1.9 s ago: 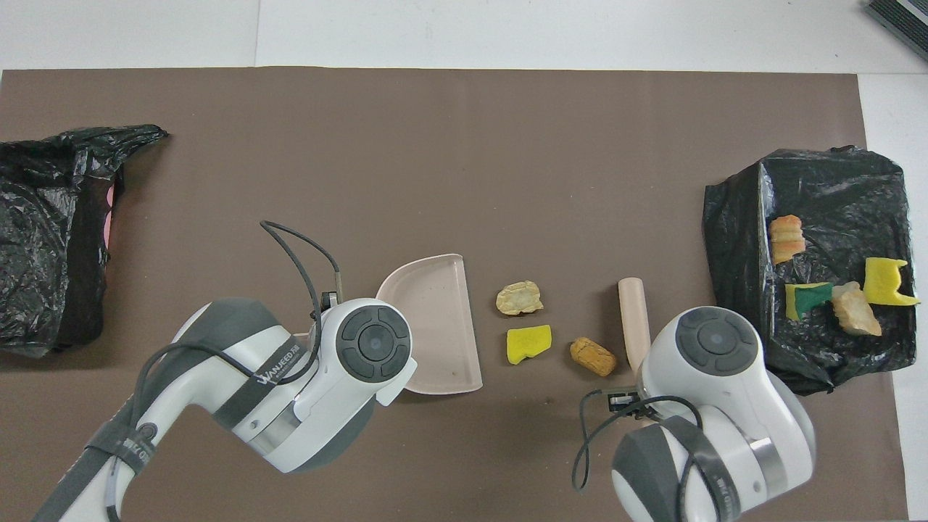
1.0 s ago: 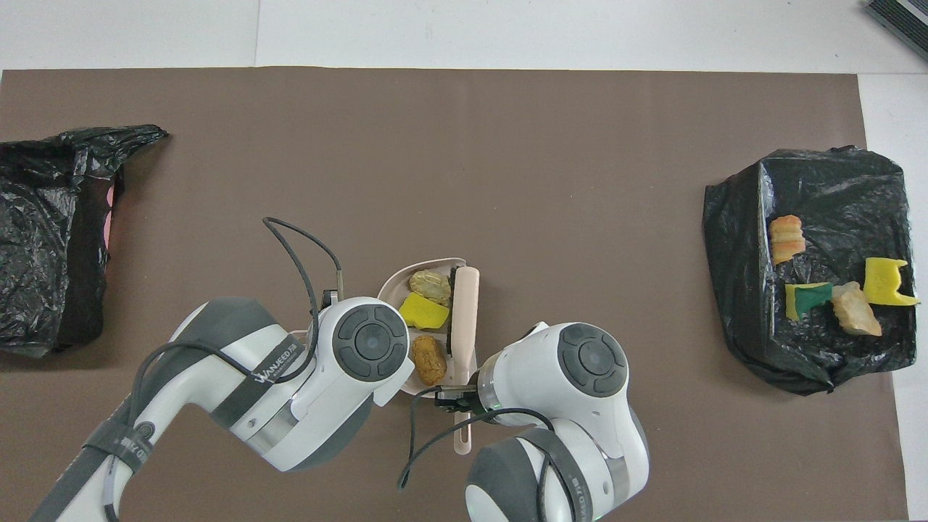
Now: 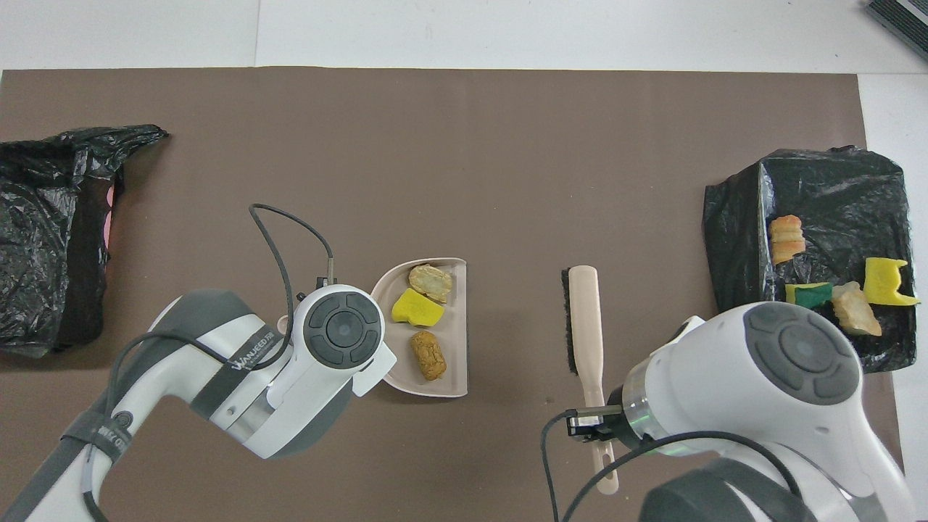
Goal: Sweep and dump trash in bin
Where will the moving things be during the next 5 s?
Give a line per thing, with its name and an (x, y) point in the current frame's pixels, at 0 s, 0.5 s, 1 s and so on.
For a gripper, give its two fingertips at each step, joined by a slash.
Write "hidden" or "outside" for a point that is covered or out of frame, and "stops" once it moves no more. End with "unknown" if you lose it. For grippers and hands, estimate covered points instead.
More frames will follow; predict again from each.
beige dustpan: (396, 328) (336, 286) (238, 254) (104, 223) (43, 222) (7, 231) hidden hidden hidden hidden (60, 176)
beige hand brush: (592, 376) (519, 426) (483, 434) (477, 437) stops
pale bread piece: (431, 281) (371, 237) (275, 201) (138, 168) hidden hidden hidden hidden (7, 188) (12, 171) hidden
yellow sponge piece: (416, 307) (356, 266) (260, 234) (128, 205) hidden hidden hidden hidden hidden hidden hidden
brown nugget: (428, 355) (369, 317) (277, 286) (150, 257) hidden hidden hidden hidden (12, 242) (35, 235) hidden
robot's left gripper: (310, 324)/(311, 304) (245, 298)/(245, 277) (137, 273)/(135, 251) outside outside outside outside outside outside outside outside
robot's right gripper: (602, 455)/(583, 456) (530, 476)/(512, 476) (489, 481)/(473, 481) (488, 488)/(470, 489) (508, 451)/(452, 448) (540, 387)/(481, 380) (629, 322)/(565, 313) (728, 275)/(660, 267) (792, 264)/(717, 257) (864, 259)/(778, 258) (868, 247)/(786, 242)

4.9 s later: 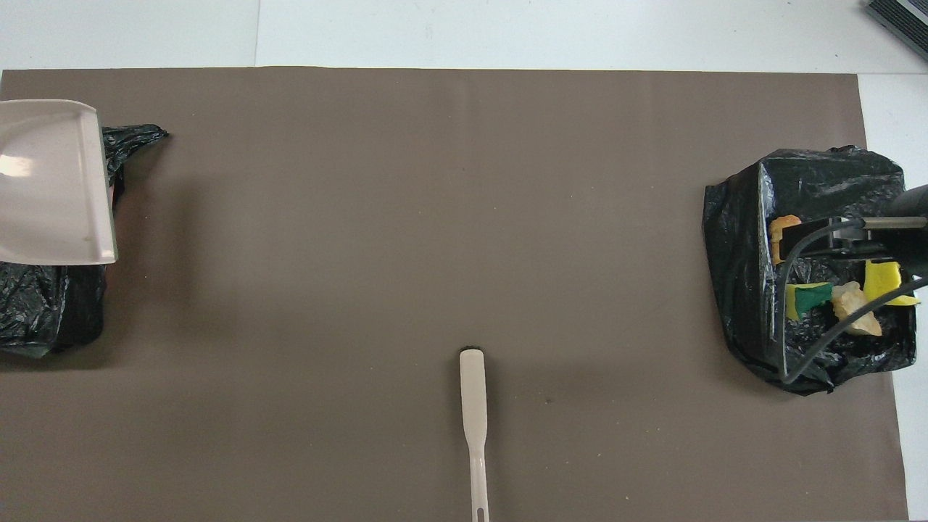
beige dustpan: (22, 184) (175, 153) (278, 151) (387, 147) (426, 151) (454, 173) (467, 190) (469, 198) stops
robot's left gripper: outside (82, 209)/(70, 189) (223, 219)/(205, 205) (359, 232)/(339, 224) (422, 231)/(402, 227) (453, 246)/(434, 243) (469, 254)/(450, 252) (472, 260)/(454, 259) (474, 253)/(433, 250) (425, 207)/(365, 206) (302, 185)/(230, 180)
robot's right gripper: (870, 250)/(785, 247) (887, 248)/(806, 239) (873, 248)/(791, 241) (869, 247)/(785, 243) (867, 247)/(783, 243) (869, 248)/(785, 244) (871, 248)/(787, 244) (869, 254)/(786, 250) (897, 261)/(811, 255) (922, 262)/(832, 259) (926, 242)/(835, 238)

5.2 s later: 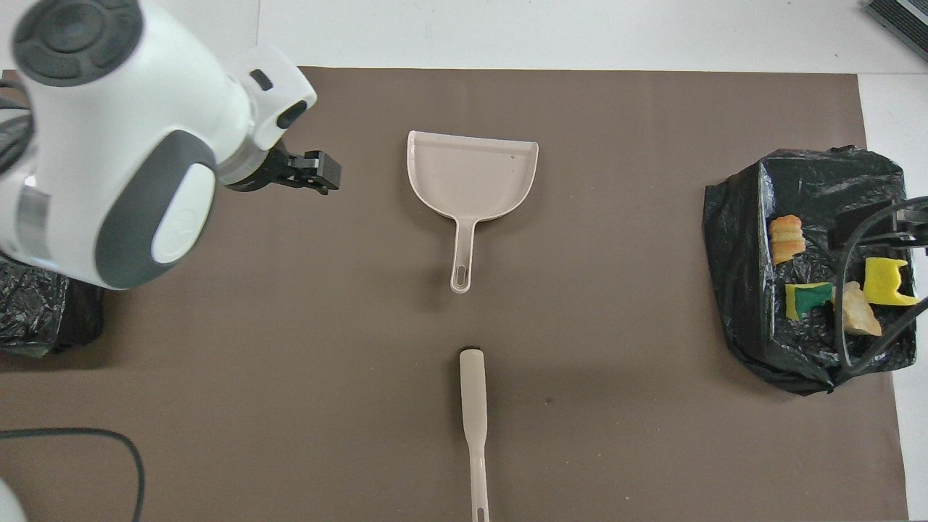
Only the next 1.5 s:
robot's left gripper: (233, 190)/(154, 182) (122, 238)/(31, 233) (116, 260)/(27, 257) (106, 259)/(17, 256)

